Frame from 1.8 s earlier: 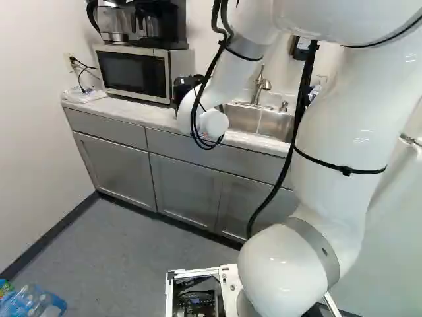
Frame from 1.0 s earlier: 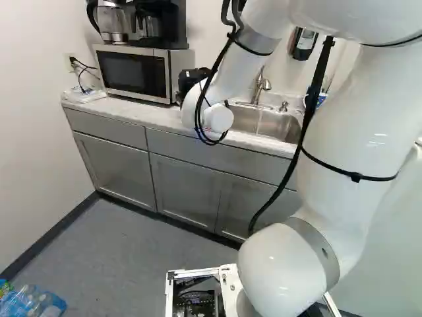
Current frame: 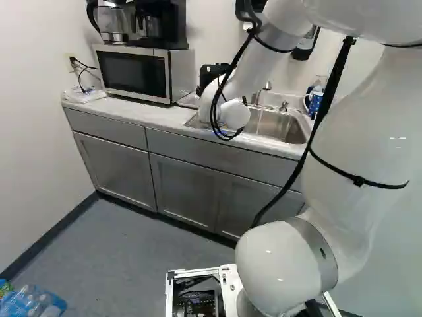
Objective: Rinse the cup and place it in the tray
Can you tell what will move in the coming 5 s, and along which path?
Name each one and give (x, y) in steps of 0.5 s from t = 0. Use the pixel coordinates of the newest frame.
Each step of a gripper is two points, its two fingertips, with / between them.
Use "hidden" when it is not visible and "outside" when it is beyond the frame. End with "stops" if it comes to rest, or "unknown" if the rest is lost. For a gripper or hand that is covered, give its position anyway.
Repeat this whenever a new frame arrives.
dark cup: (210, 90) (220, 91) (230, 93) (238, 97) hidden hidden hidden hidden hidden hidden hidden
robot gripper: (200, 90)/(219, 92) (210, 91)/(229, 93) (220, 92)/(238, 94) (228, 97)/(246, 99) (235, 100)/(252, 102) (240, 103)/(258, 105) (247, 105)/(265, 107) (254, 107)/(272, 109) stops

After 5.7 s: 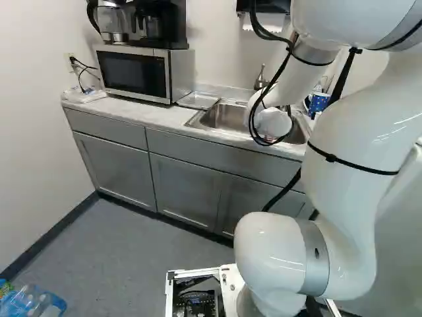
robot gripper: (255, 107)/(272, 109) (255, 107)/(272, 109) (255, 107)/(272, 109) (255, 107)/(272, 109) (255, 107)/(272, 109) (255, 107)/(272, 109) (255, 107)/(272, 109) (250, 106)/(268, 108) (243, 105)/(261, 107) (238, 100)/(256, 101) (232, 93)/(250, 95)

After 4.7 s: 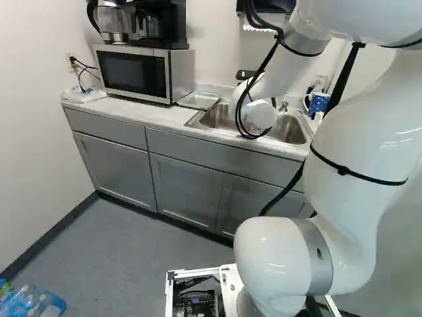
dark cup: (245, 97) (240, 91) (236, 87) (235, 87) (233, 88) (232, 88) (231, 88) (231, 87) stops
robot gripper: (236, 97)/(254, 99) (230, 91)/(248, 93) (228, 86)/(245, 90) (228, 83)/(242, 93) (229, 81)/(239, 95) (230, 80)/(237, 96) (231, 79)/(235, 96) (233, 78)/(233, 96) (234, 78)/(231, 96) (237, 78)/(229, 94) (239, 78)/(228, 93)

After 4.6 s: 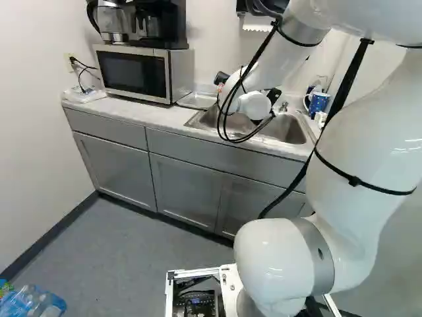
robot gripper: (237, 78)/(229, 94) (239, 79)/(228, 92) (239, 79)/(228, 92) (238, 78)/(229, 93) (235, 78)/(230, 95) (233, 78)/(232, 96) (231, 78)/(234, 96) (230, 79)/(236, 96) (229, 80)/(239, 95) (228, 82)/(241, 94) (227, 85)/(244, 91)

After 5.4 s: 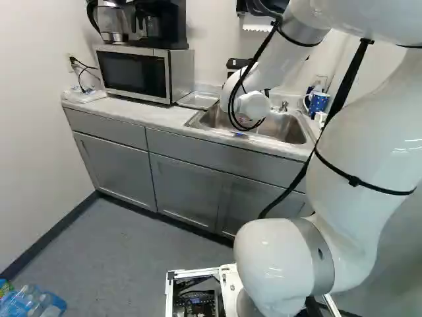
dark cup: (236, 87) (235, 87) (227, 85) (219, 83) (212, 83) hidden hidden hidden hidden hidden hidden
robot gripper: (227, 87)/(245, 89) (226, 87)/(243, 89) (218, 85)/(235, 87) (211, 83)/(227, 85) (204, 82)/(220, 85) (201, 87)/(216, 89) (200, 90)/(214, 92) (199, 91)/(214, 93) (199, 91)/(214, 93) (198, 91)/(215, 93) (194, 91)/(219, 94)

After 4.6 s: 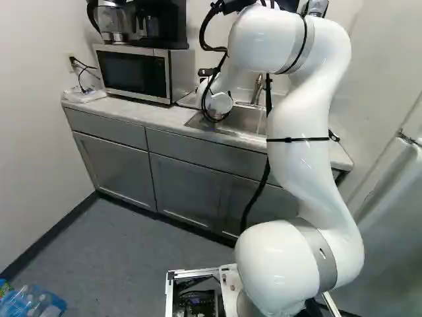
robot gripper: (198, 91)/(216, 93) (193, 90)/(220, 94) (194, 87)/(221, 90) (194, 83)/(221, 87) (194, 80)/(222, 83) (195, 76)/(223, 79) (197, 72)/(225, 75) (200, 67)/(229, 70) (205, 61)/(233, 65) (210, 56)/(238, 60) (216, 52)/(244, 55)

